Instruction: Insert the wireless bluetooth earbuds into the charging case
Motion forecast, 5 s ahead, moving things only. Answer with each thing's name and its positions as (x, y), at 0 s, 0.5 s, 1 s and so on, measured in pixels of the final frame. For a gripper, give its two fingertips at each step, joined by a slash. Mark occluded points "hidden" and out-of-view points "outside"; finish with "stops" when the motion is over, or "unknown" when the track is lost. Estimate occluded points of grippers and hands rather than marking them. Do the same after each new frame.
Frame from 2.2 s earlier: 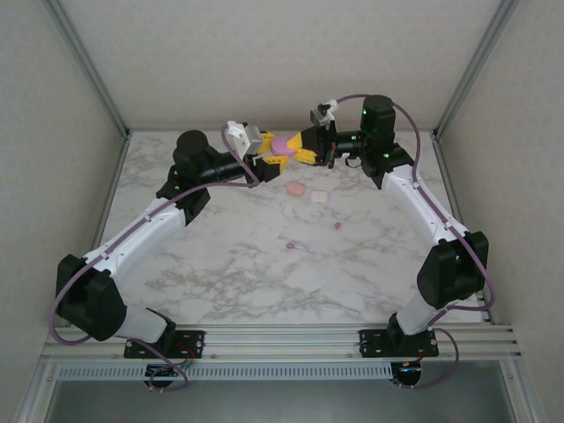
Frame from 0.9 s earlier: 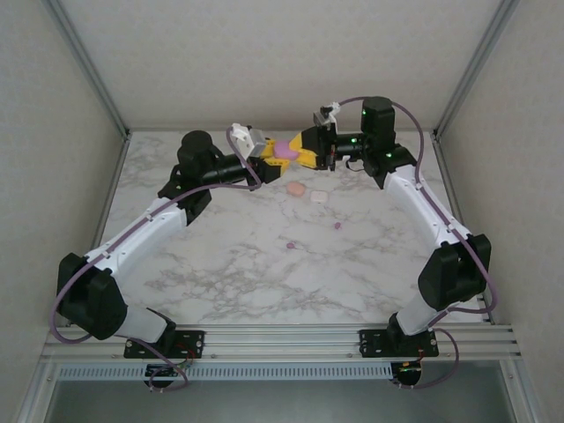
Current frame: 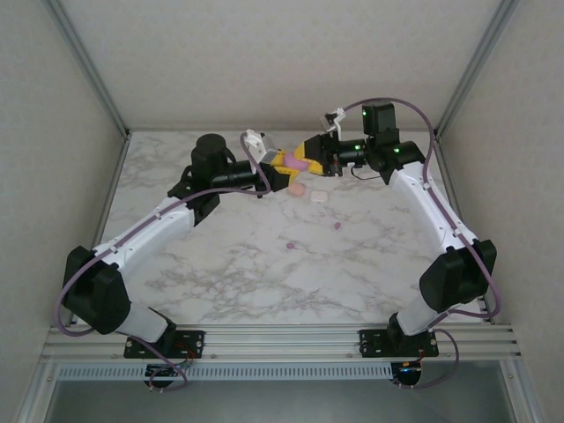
purple charging case: (295, 160) (293, 157) (293, 152) (294, 153) (295, 155) (300, 164) (304, 165) (303, 169) (304, 169) stops
robot's left gripper: (294, 161)/(298, 171) (294, 155)/(300, 168) (295, 151)/(301, 164) (296, 150)/(301, 162) (297, 154)/(301, 165) (301, 166)/(305, 176) (305, 166)/(308, 176) (304, 169)/(307, 179) (307, 173)/(309, 184) (307, 170)/(310, 180) (306, 167)/(309, 177)
robot's right gripper: (295, 158)/(298, 166) (296, 156)/(297, 160) (296, 152)/(296, 156) (296, 152)/(297, 156) (298, 150)/(300, 158) (313, 167)/(321, 166) (307, 178)/(315, 174) (308, 175)/(318, 172) (312, 173)/(322, 167) (316, 182)/(327, 171) (313, 179)/(323, 169)

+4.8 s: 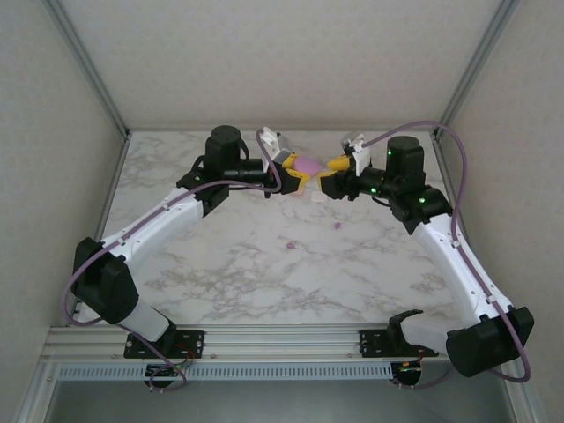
purple charging case: (307, 166) (305, 163) (306, 164) (307, 166) (302, 162) (297, 159) (294, 157) stops
robot's left gripper: (307, 167)/(310, 177) (304, 164)/(307, 175) (304, 166)/(307, 176) (309, 173)/(311, 184) (307, 168)/(310, 178) (298, 165)/(303, 174) (292, 162)/(297, 172) stops
robot's right gripper: (315, 180)/(325, 168) (313, 175)/(323, 168) (318, 169)/(326, 165) (325, 162)/(333, 159) (331, 165)/(341, 163) (345, 199)/(354, 203) (333, 223)/(343, 225) (334, 225)/(341, 226) (334, 227)/(339, 228) stops

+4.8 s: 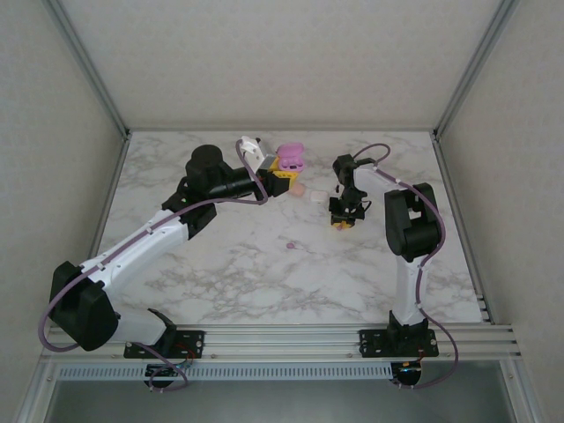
purple earbud: (339, 227) (328, 210) (314, 185) (306, 175) (300, 169) (294, 165) (291, 163) stops
robot's left gripper: (290, 162)/(296, 172) (289, 163)/(295, 173) (281, 158)/(288, 167) (280, 157)/(286, 166) (288, 161)/(294, 171) (294, 163)/(299, 173) stops
robot's right gripper: (335, 228)/(339, 228) (325, 212)/(329, 214) (309, 179)/(311, 181) (310, 167)/(311, 169) (299, 160)/(300, 162) (291, 159)/(293, 161) (287, 159)/(289, 160) (284, 158)/(287, 159) (284, 158)/(288, 160) (286, 157)/(291, 159) (285, 156)/(294, 159)

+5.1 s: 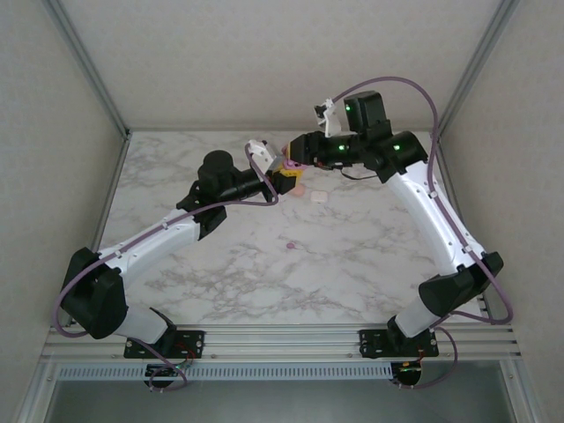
purple charging case: (293, 158) (280, 151) (262, 147) (257, 149) stops
purple earbud: (290, 164) (277, 158) (259, 155) (255, 157) stops
purple earbud: (290, 246) (290, 246) (290, 246) (290, 246) (290, 246) (290, 246) (290, 246) (290, 246) (291, 247) (290, 246) (291, 228)
robot's left gripper: (294, 160)/(301, 170) (281, 156)/(289, 165) (256, 149)/(266, 158) (254, 153)/(264, 162) stops
robot's right gripper: (286, 157)/(296, 159) (330, 166)/(343, 166) (307, 228)/(317, 229) (279, 233)/(288, 232) (277, 241)/(287, 240) (282, 247)/(291, 245) (285, 248)/(294, 246) (283, 246)/(292, 243) (283, 249)/(290, 246) (286, 248)/(290, 246) (287, 222)/(291, 223)

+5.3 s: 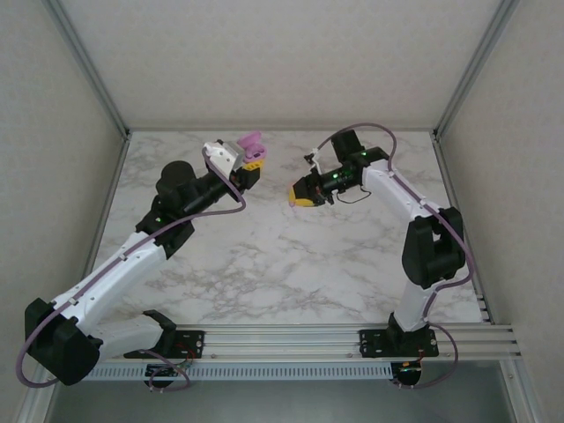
purple charging case: (252, 147) (260, 156) (275, 165) (287, 165) (290, 163) (291, 164) (291, 164) (291, 163) (293, 165) (295, 167) (300, 168)
purple earbud: (250, 154) (258, 162) (272, 170) (283, 170) (285, 169) (286, 169) (287, 169) (287, 169) (289, 170) (291, 172) (294, 173)
purple earbud: (292, 204) (296, 186) (299, 174) (300, 169) (300, 168) (299, 168) (299, 168) (299, 168) (299, 170) (300, 172) (305, 174)
robot's left gripper: (249, 151)/(259, 159) (254, 156)/(263, 165) (274, 169)/(281, 179) (288, 168)/(293, 178) (290, 168)/(295, 179) (291, 169)/(296, 179) (291, 168)/(296, 178) (292, 168)/(297, 178) (292, 166)/(298, 176) (294, 171)/(299, 181) (298, 171)/(303, 182)
robot's right gripper: (289, 201)/(291, 202) (292, 184)/(294, 186) (298, 168)/(300, 169) (298, 166)/(300, 167) (298, 163)/(299, 165) (297, 165)/(299, 166) (296, 163)/(299, 165) (296, 164)/(300, 165) (299, 165)/(306, 167) (310, 155)/(321, 157) (301, 149)/(313, 154)

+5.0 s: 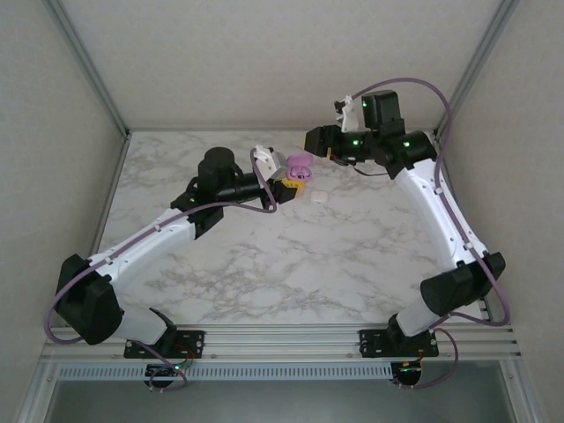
purple charging case: (300, 168) (300, 168) (300, 167) (300, 163) (301, 163) (306, 169) (304, 207) (299, 224) (304, 226) stops
robot's left gripper: (298, 171)/(303, 182) (299, 170)/(304, 181) (300, 163)/(305, 175) (302, 162)/(307, 173) (301, 160)/(307, 174) (284, 166)/(294, 183) (239, 146)/(265, 160) (217, 143)/(253, 153) (213, 144)/(250, 153) (177, 165)/(212, 162) (159, 196)/(191, 191)
robot's right gripper: (301, 148)/(313, 153) (298, 156)/(309, 162) (304, 163)/(311, 170) (302, 165)/(305, 172) (303, 164)/(305, 168) (310, 164)/(313, 168) (301, 213)/(306, 217) (297, 222)/(302, 225) (311, 221)/(324, 226) (375, 197)/(400, 201) (369, 207)/(392, 208)

